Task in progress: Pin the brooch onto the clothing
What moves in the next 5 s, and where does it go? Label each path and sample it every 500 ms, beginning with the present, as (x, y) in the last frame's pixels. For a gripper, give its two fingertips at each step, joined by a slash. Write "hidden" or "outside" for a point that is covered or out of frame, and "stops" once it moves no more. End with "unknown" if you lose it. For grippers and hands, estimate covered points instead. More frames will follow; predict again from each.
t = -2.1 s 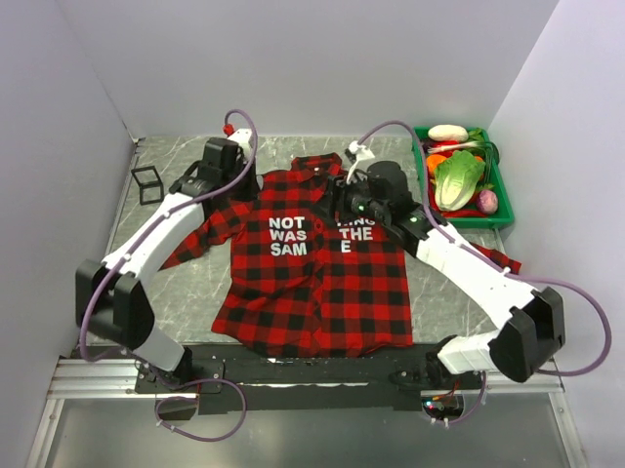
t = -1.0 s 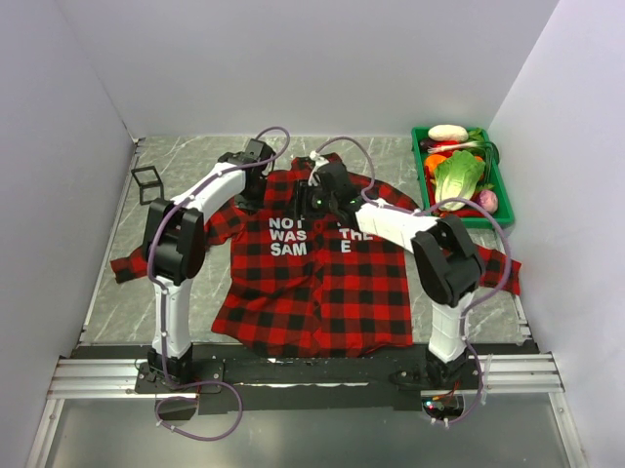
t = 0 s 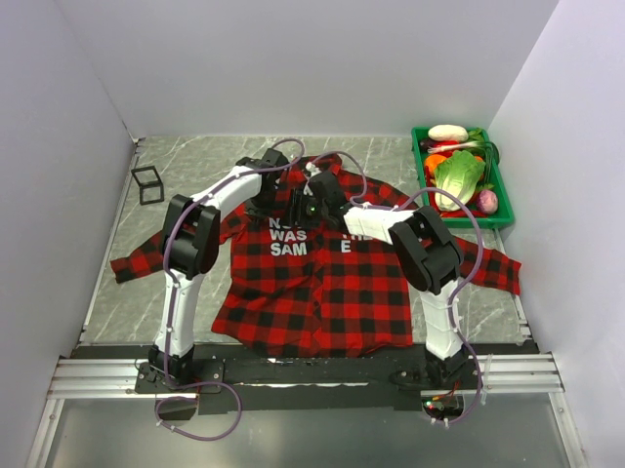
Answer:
round white brooch: hidden (283, 214) (299, 218) (303, 218) (302, 219) (302, 220) hidden hidden hidden (300, 221) (302, 218)
robot's left gripper: (257, 224)/(257, 224) (281, 222)/(281, 222) (300, 225)/(300, 225) (302, 225)/(302, 225) (302, 226)/(302, 226) (302, 227)/(302, 227) (303, 228)/(303, 228) (301, 228)/(305, 228) (292, 224)/(306, 225) (290, 211)/(301, 214) (294, 209)/(301, 212)
robot's right gripper: (280, 223)/(291, 223) (297, 217)/(308, 215) (314, 222)/(321, 217) (304, 231)/(310, 224) (305, 221)/(311, 216) (304, 222)/(309, 216) (303, 219)/(304, 217) (303, 218)/(303, 218) (305, 215)/(305, 215) stops

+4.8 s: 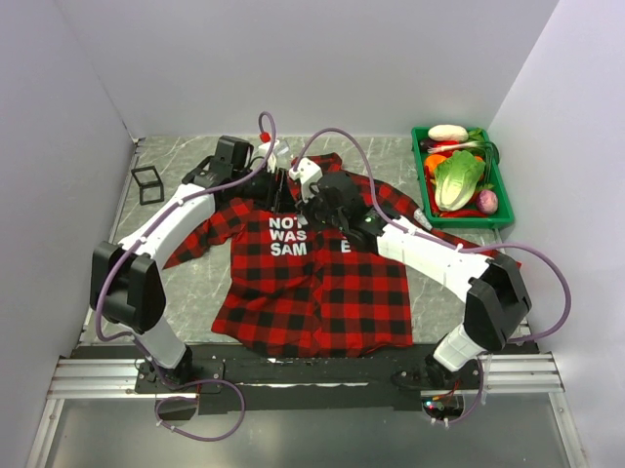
robot's left gripper: (293, 209)/(301, 211) (295, 213)/(302, 215) (299, 216)/(301, 217) (298, 212)/(298, 212) (260, 205)/(260, 205) (247, 205)/(247, 205) (227, 209)/(227, 209) (230, 210)/(230, 210) (237, 210)/(237, 210) (241, 206)/(241, 206) (245, 207)/(245, 207)
robot's right gripper: (304, 213)/(304, 213) (305, 212)/(305, 212) (305, 212)/(305, 212) (298, 216)/(314, 204) (304, 209)/(323, 201) (283, 222)/(299, 217) (261, 214)/(276, 212) (264, 214)/(279, 212) (267, 215)/(280, 214) (289, 218)/(300, 218) (295, 219)/(310, 218)

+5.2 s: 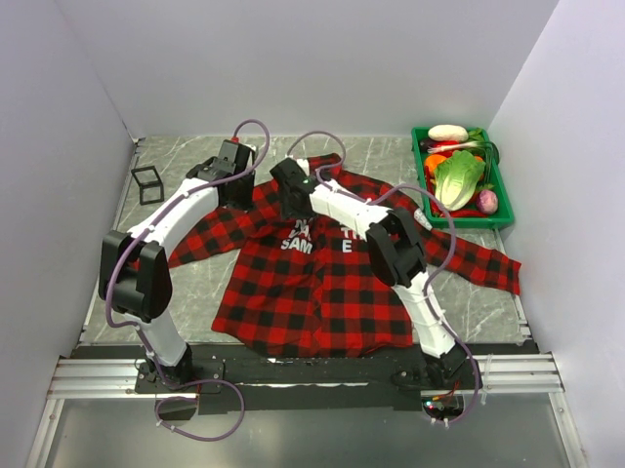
robot's left gripper: (246, 208)/(246, 208) (249, 209)/(249, 209) (252, 209)/(252, 209) (255, 212)/(255, 212) (266, 206)/(266, 206) (278, 209)/(278, 209) (281, 215)/(281, 215) (293, 217)/(293, 217) stops
robot's right gripper: (291, 217)/(306, 215) (302, 198)/(317, 197) (309, 206)/(318, 205) (310, 213)/(314, 212) (312, 217)/(312, 217) (309, 216)/(309, 216) (308, 211)/(308, 211) (307, 214)/(307, 214) (307, 217)/(307, 217) (304, 216)/(304, 216) (302, 216)/(302, 216)

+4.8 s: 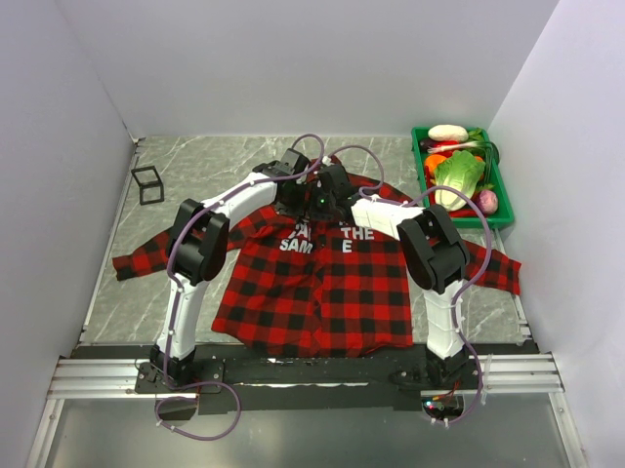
robot's right gripper: (302, 215)/(302, 215) (302, 217)/(302, 217) (304, 220)/(304, 220) (304, 220)/(304, 220) (308, 208)/(316, 209) (310, 218)/(315, 218) (307, 218)/(313, 218) (304, 218)/(309, 218) stops

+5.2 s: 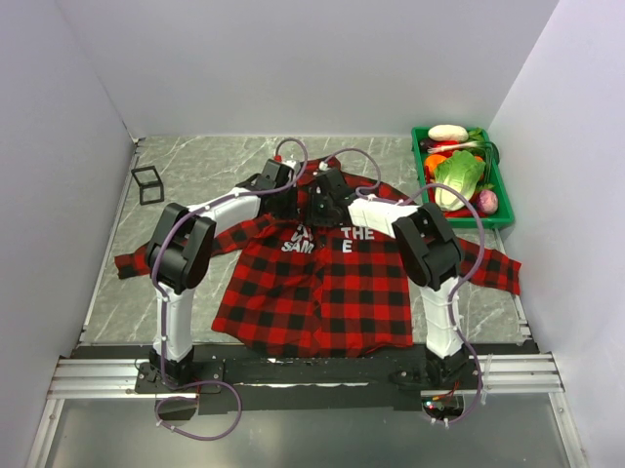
robot's right gripper: (306, 222)/(313, 222) (316, 207)/(324, 208) (308, 217)/(314, 219) (305, 217)/(310, 219) (302, 216)/(307, 218) (301, 216)/(306, 217) (301, 216)/(306, 217) (300, 215)/(305, 217) (300, 217)/(304, 218) (298, 215)/(302, 216) (301, 213)/(308, 215)

